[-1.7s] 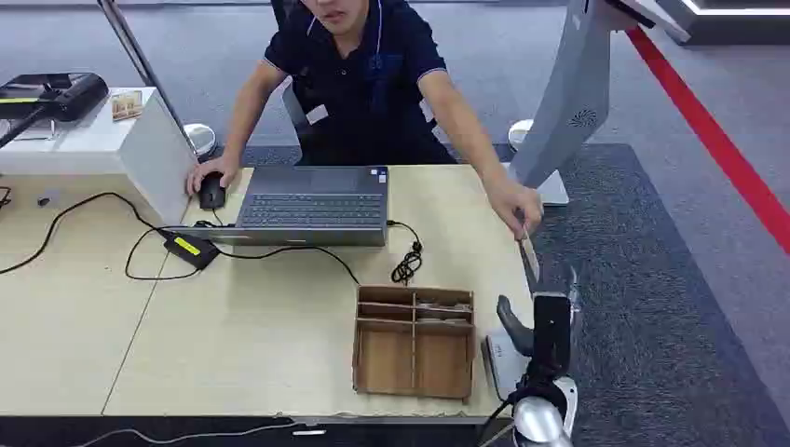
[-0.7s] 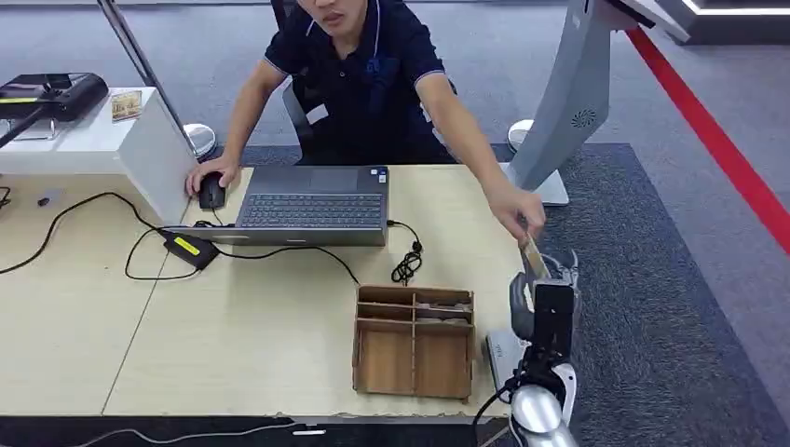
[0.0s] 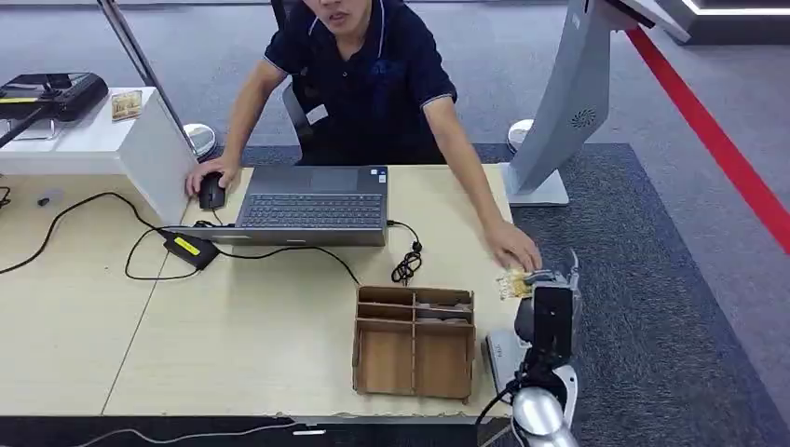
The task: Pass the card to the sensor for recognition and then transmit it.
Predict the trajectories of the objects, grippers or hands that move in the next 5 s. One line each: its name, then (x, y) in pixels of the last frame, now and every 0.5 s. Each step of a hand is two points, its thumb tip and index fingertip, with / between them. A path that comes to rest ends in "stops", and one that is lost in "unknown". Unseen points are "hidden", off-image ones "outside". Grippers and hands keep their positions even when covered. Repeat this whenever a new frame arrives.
yellow printed card: (518, 285) (519, 307) (520, 328) (522, 346) (524, 356) (528, 345) (518, 308) (485, 254) (455, 196) (425, 137) (395, 98)
human hand on the left: (222, 185)/(196, 190) (222, 186)/(198, 191) (222, 186)/(199, 191) (222, 186)/(199, 191) (222, 186)/(199, 191) (222, 186)/(198, 191) (222, 185)/(197, 190) (228, 180)/(203, 185) (242, 169)/(218, 170) (256, 157)/(232, 156) (345, 99)/(344, 106)
human hand on the right: (507, 267)/(530, 270) (507, 265)/(527, 270) (506, 263)/(526, 271) (506, 263)/(526, 272) (506, 263)/(526, 272) (506, 259)/(531, 269) (495, 250)/(520, 267) (468, 228)/(480, 248) (445, 179)/(451, 194) (422, 131)/(422, 140) (396, 93)/(393, 102)
robot hand: (526, 293)/(527, 279) (526, 313)/(528, 300) (526, 333)/(529, 320) (526, 350)/(530, 336) (527, 360)/(532, 346) (528, 350)/(534, 336) (519, 314)/(522, 299) (495, 284)/(504, 261) (477, 280)/(510, 244) (459, 277)/(517, 228) (464, 290)/(530, 233)

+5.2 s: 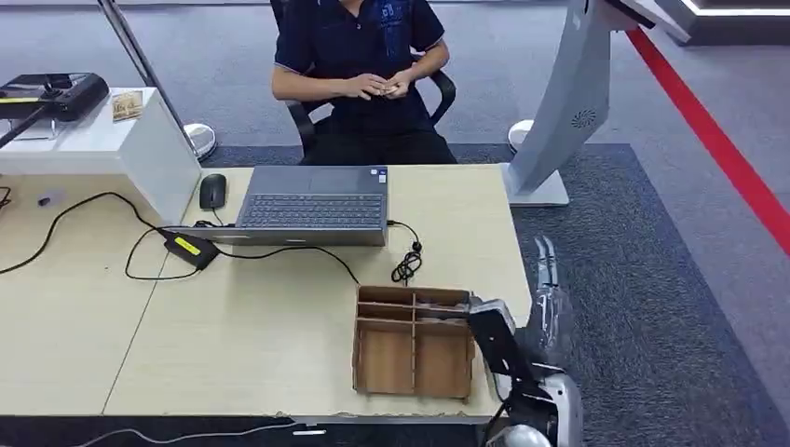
yellow printed card: (388, 89) (390, 98) (385, 96) (381, 102) (380, 109) stops
human hand on the left: (381, 85)/(388, 88) (378, 93)/(384, 96) (377, 93)/(383, 98) (376, 99)/(382, 105) (376, 106)/(382, 111) stops
human hand on the right: (388, 83)/(384, 93) (389, 95)/(386, 104) (385, 92)/(382, 102) (382, 95)/(379, 106) stops
robot hand: (473, 298)/(537, 240) (459, 321)/(497, 251) (442, 340)/(469, 266) (432, 343)/(459, 270) (433, 337)/(462, 267) (438, 328)/(467, 260) stops

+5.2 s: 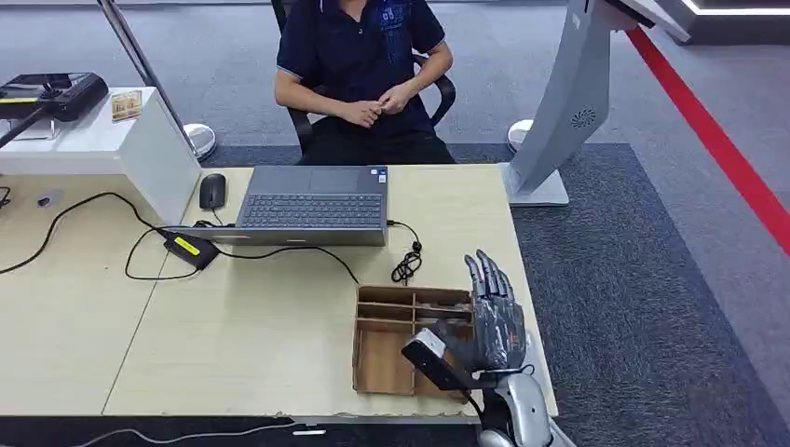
yellow printed card: (380, 109) (380, 109) (380, 109) (380, 109) (380, 109) (381, 123) (378, 132) (373, 131) stops
human hand on the left: (375, 106)/(381, 111) (375, 106)/(381, 111) (375, 106)/(381, 111) (375, 106)/(381, 111) (375, 106)/(381, 111) (382, 120)/(383, 127) (381, 132)/(378, 140) (373, 136)/(370, 144) stops
human hand on the right: (380, 100)/(379, 110) (380, 100)/(379, 110) (380, 100)/(379, 110) (380, 100)/(379, 110) (380, 100)/(379, 110) (384, 114)/(383, 124) (411, 140)/(414, 150) (442, 163)/(451, 172) (436, 163)/(447, 173) outside outside
robot hand: (441, 324)/(468, 257) (442, 321)/(467, 258) (443, 319)/(465, 261) (444, 318)/(463, 264) (446, 317)/(461, 267) (447, 318)/(461, 270) (447, 318)/(460, 272) (448, 317)/(458, 277) (447, 317)/(456, 279) (449, 317)/(455, 289) (450, 317)/(457, 303)

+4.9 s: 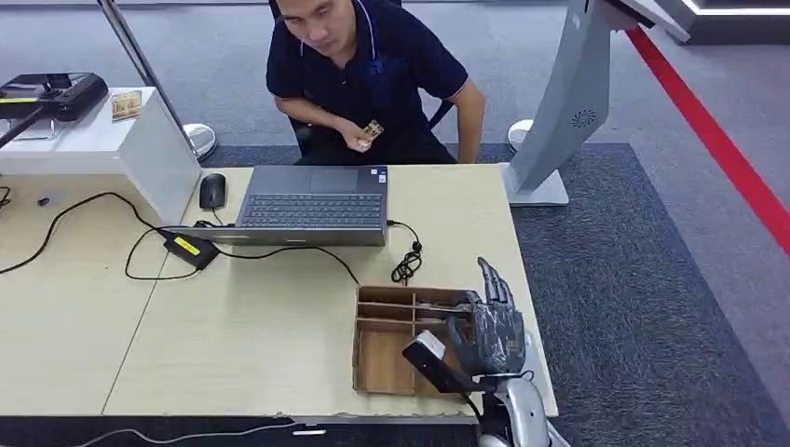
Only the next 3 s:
pale printed card: (442, 309) (442, 309) (441, 310) (440, 309) (461, 311) (496, 314) (517, 316)
robot hand: (451, 317)/(458, 303) (448, 317)/(456, 305) (448, 317)/(450, 305) (448, 318)/(447, 306) (470, 322)/(469, 307) (506, 327)/(508, 309) (528, 330)/(531, 310)

